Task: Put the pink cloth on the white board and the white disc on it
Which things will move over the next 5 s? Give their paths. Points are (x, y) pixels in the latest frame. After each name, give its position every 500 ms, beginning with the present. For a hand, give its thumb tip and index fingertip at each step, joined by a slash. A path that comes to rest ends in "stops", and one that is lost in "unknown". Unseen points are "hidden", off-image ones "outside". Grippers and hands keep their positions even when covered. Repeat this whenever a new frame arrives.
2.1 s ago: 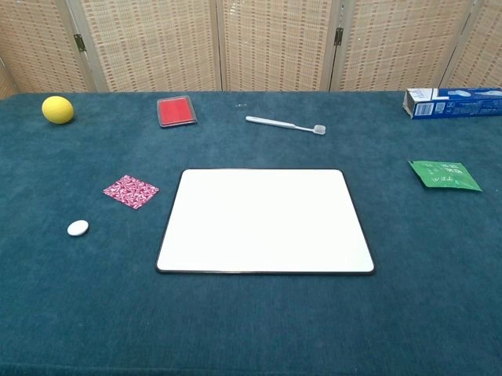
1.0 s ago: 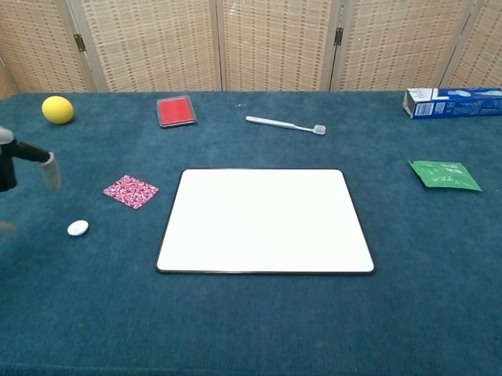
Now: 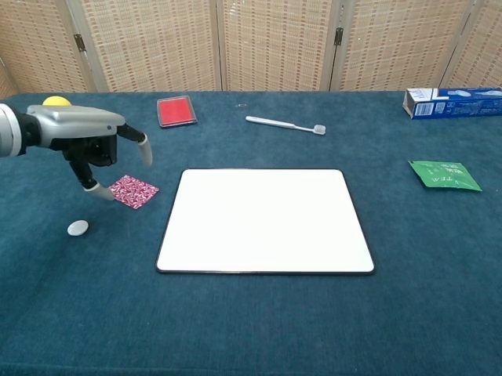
pink patterned card: (131, 192) (131, 192) (131, 192) (130, 193) (129, 193) (123, 181) (137, 175) (198, 194) (261, 197) (278, 212) (278, 212)
robot hand: (112, 198)/(149, 164) (125, 201)/(159, 172) (123, 207)/(154, 183) (123, 209)/(149, 186) (122, 208)/(147, 185) (122, 197)/(133, 175) (136, 192)/(148, 169) (199, 212)/(213, 188) (264, 218)/(278, 193) (270, 218)/(306, 176) (237, 215)/(274, 173)

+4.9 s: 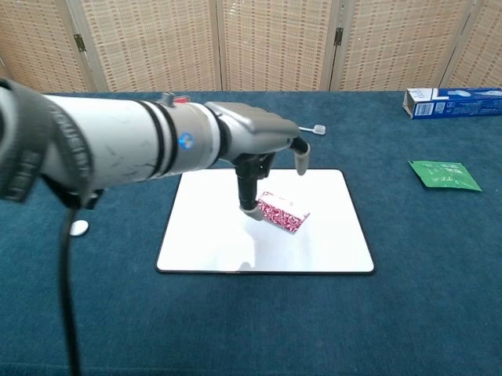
white disc: (78, 228) (78, 228) (78, 228) (78, 228) (78, 228) (78, 227) (80, 225) (83, 217) (122, 193) (215, 193) (267, 196)
robot hand: (261, 219)/(301, 174) (140, 201)/(166, 169) (73, 210)/(98, 178) (53, 231)/(78, 200) (65, 238)/(86, 210) (73, 238)/(90, 215) (77, 235)/(90, 217) (81, 228)/(91, 211) (119, 206)/(130, 188) (212, 205)/(223, 187) (264, 207)/(275, 191)

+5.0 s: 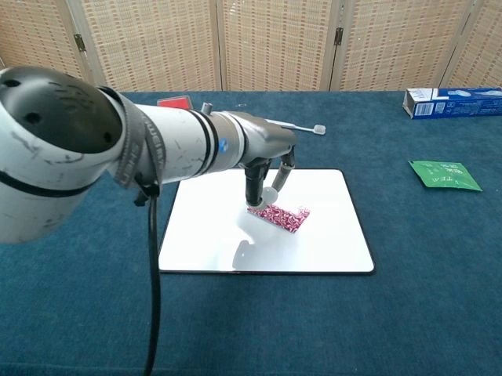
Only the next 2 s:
white disc: (267, 196) (290, 202) (295, 211) stops
robot hand: (264, 207)/(275, 191) (286, 213)/(296, 197) (291, 215)/(305, 196) (292, 209)/(314, 181) (152, 181)/(194, 115)

